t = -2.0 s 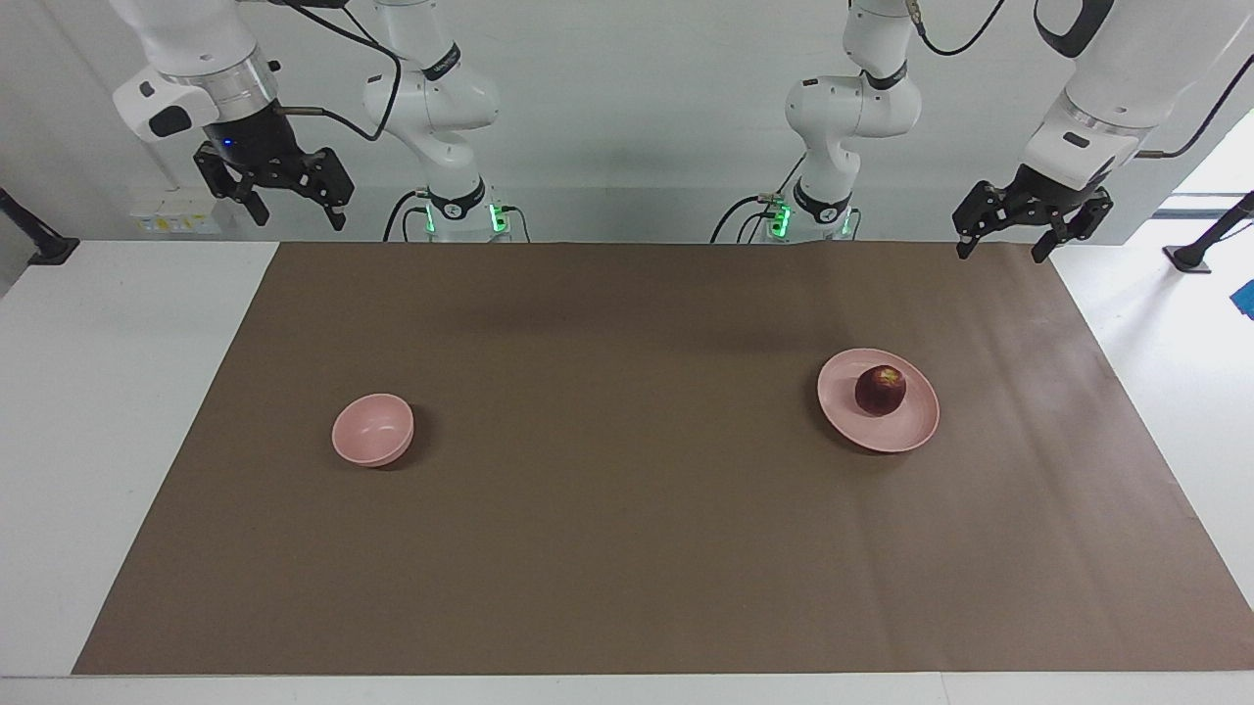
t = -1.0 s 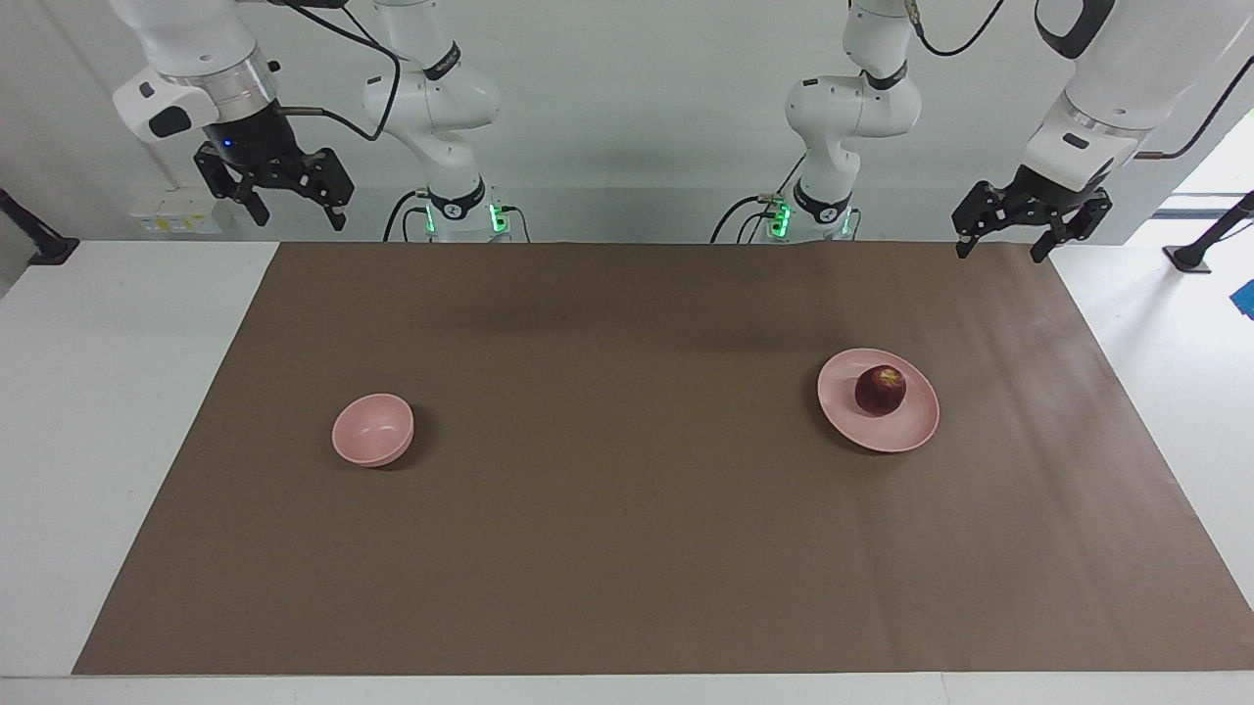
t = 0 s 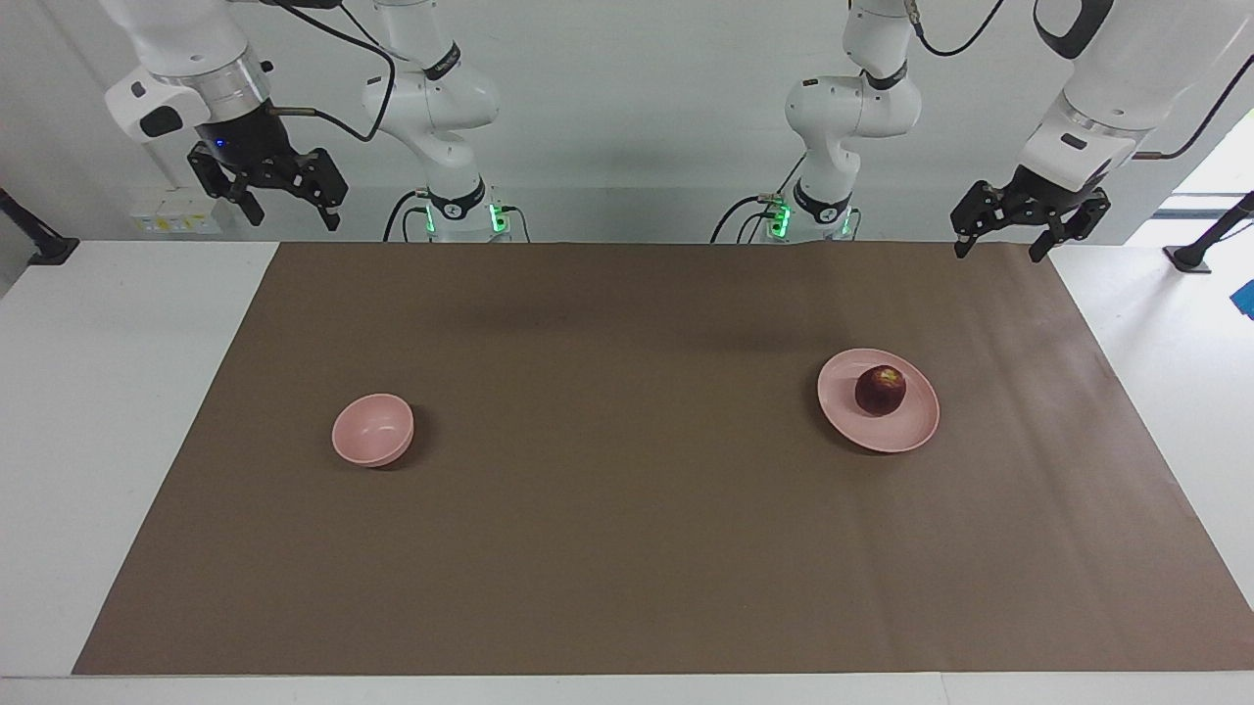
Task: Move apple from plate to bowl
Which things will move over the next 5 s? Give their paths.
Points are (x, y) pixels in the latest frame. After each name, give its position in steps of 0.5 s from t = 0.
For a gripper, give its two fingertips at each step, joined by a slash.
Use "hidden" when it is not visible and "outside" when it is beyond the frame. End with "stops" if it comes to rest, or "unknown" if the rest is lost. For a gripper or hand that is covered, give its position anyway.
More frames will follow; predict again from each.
dark red apple: (880, 390) (880, 390) (880, 390) (880, 390) (879, 390) (876, 390) (876, 390) (875, 388) (862, 372) (833, 344) (808, 337)
robot's left gripper: (963, 253)/(1033, 256) (936, 290)/(1001, 294) (909, 325)/(968, 329) (871, 370)/(926, 374) (851, 394)/(903, 396) (855, 396)/(898, 396) (855, 397)/(898, 396) (854, 393)/(896, 393) (841, 378)/(885, 380) (806, 345)/(850, 347) (756, 333)/(797, 336)
robot's right gripper: (261, 219)/(332, 224) (262, 219)/(333, 224) (262, 219)/(333, 224) (262, 219)/(333, 224) (261, 219)/(331, 224) (261, 219)/(331, 224) (261, 219)/(332, 224) (287, 221)/(359, 223) (319, 240)/(389, 234) (380, 268)/(439, 253) (452, 307)/(494, 282)

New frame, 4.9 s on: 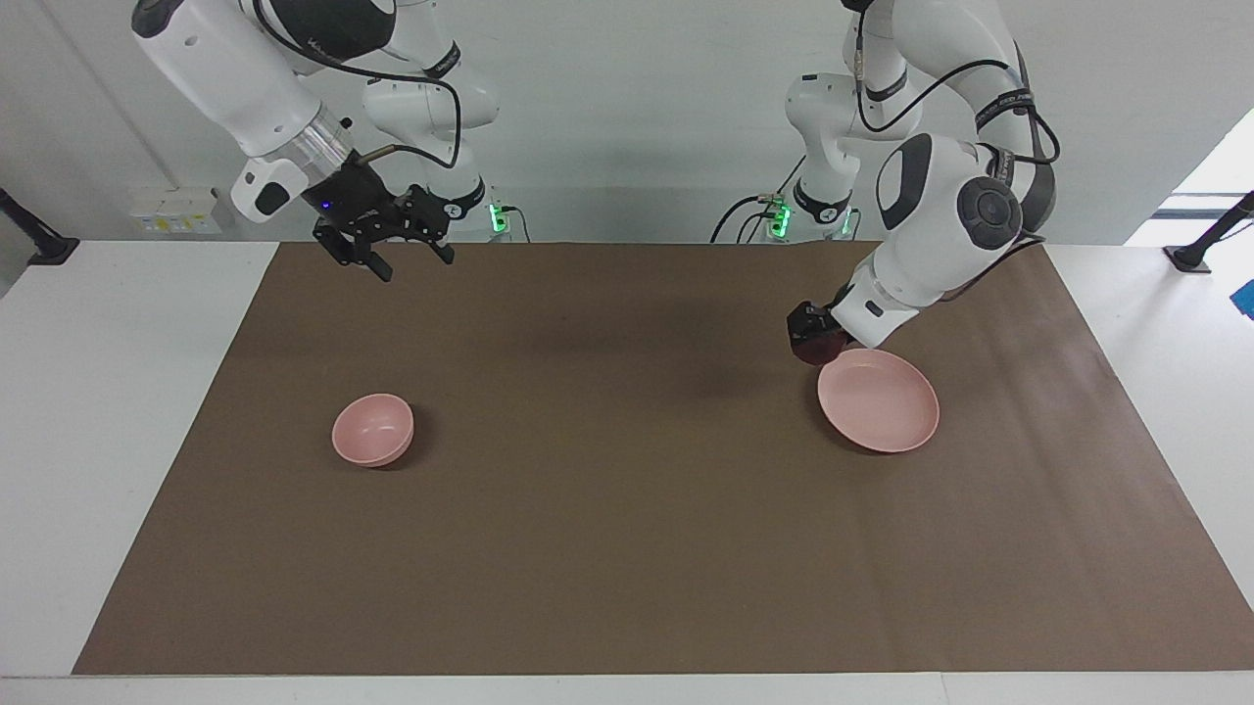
dark red apple: (817, 339) (734, 324) (663, 310) (631, 302) (590, 273) (563, 254) (553, 251) (553, 251) (553, 251) (526, 266) (446, 312)
robot's left gripper: (760, 335)/(802, 337) (710, 324)/(746, 325) (647, 314)/(677, 313) (611, 309)/(634, 298) (567, 277)/(589, 258) (545, 265)/(565, 243) (538, 257)/(558, 236) (539, 257)/(559, 235) (544, 262)/(568, 234) (604, 308)/(632, 285) (686, 355)/(726, 339)
robot's right gripper: (444, 304)/(488, 280) (499, 308)/(526, 277) (550, 290)/(565, 256) (558, 279)/(572, 243) (555, 289)/(571, 246) (557, 281)/(573, 238) (559, 272)/(573, 230) (562, 269)/(575, 236) (560, 270)/(575, 238) (528, 286)/(549, 258) (437, 328)/(474, 309)

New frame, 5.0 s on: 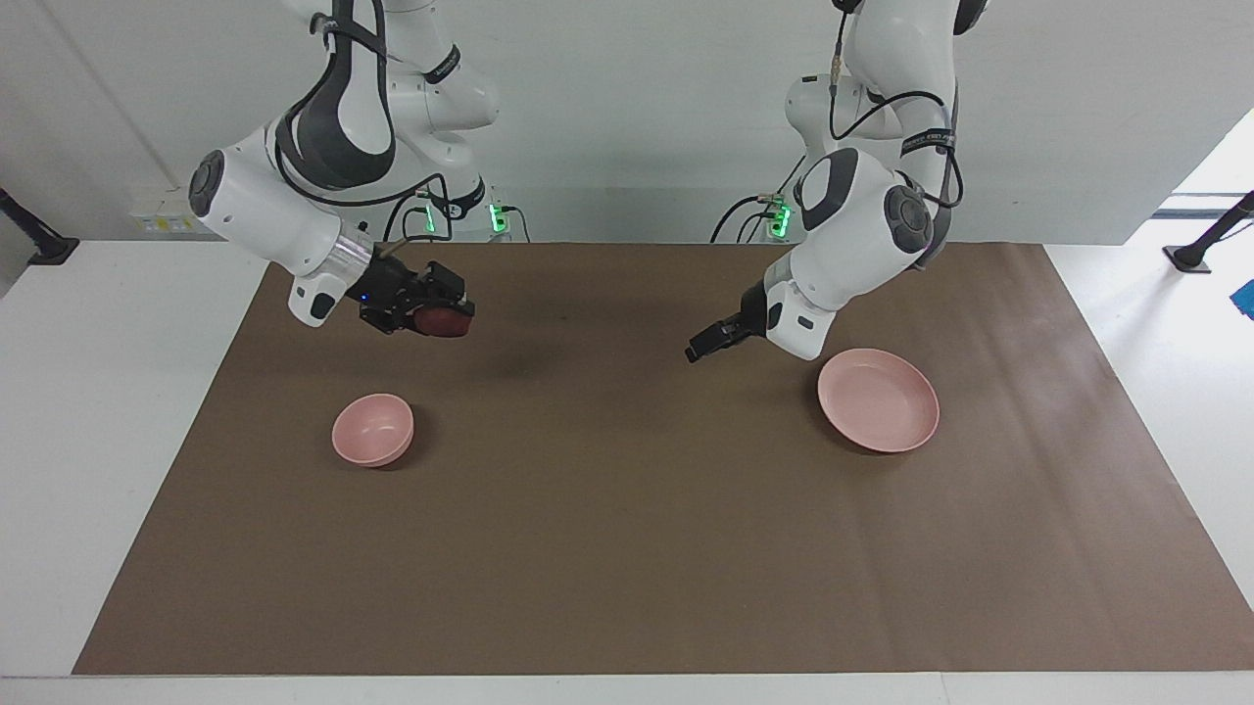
dark red apple: (443, 313) (376, 358) (345, 401) (358, 413) (366, 421) (368, 423) (368, 423) (372, 430) stops
robot's left gripper: (689, 357)/(729, 340) (781, 360)/(835, 362) (855, 319)/(918, 328) (919, 274)/(986, 279) (945, 277)/(1010, 279) (975, 249)/(1040, 247) (981, 246)/(1046, 243) (992, 256)/(1062, 260) stops
robot's right gripper: (434, 330)/(472, 311) (353, 373)/(405, 359) (314, 417)/(370, 404) (328, 428)/(383, 416) (339, 436)/(392, 424) (340, 436)/(392, 424) (341, 436)/(393, 424) (338, 436)/(397, 423) (336, 430)/(398, 419) (315, 369)/(382, 360) (283, 274)/(356, 266)

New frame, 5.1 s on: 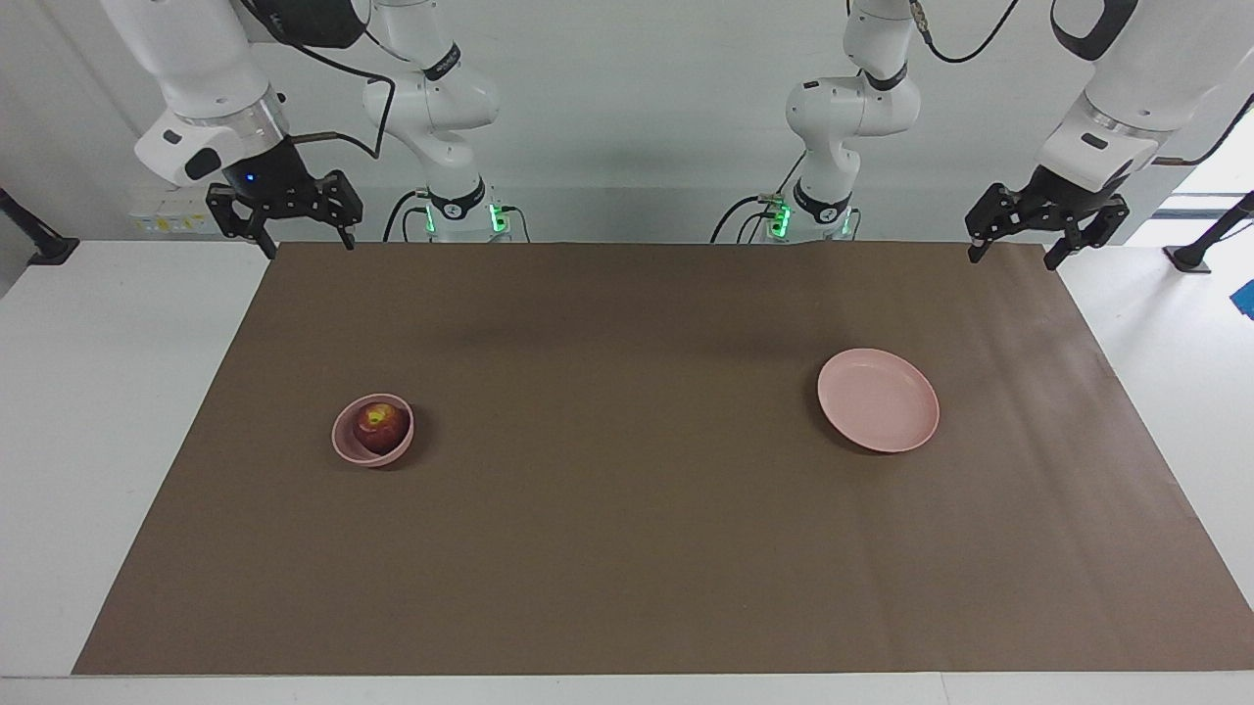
robot's right gripper: (277, 258)/(350, 250) (265, 231)/(338, 224) (256, 217)/(328, 214) stops

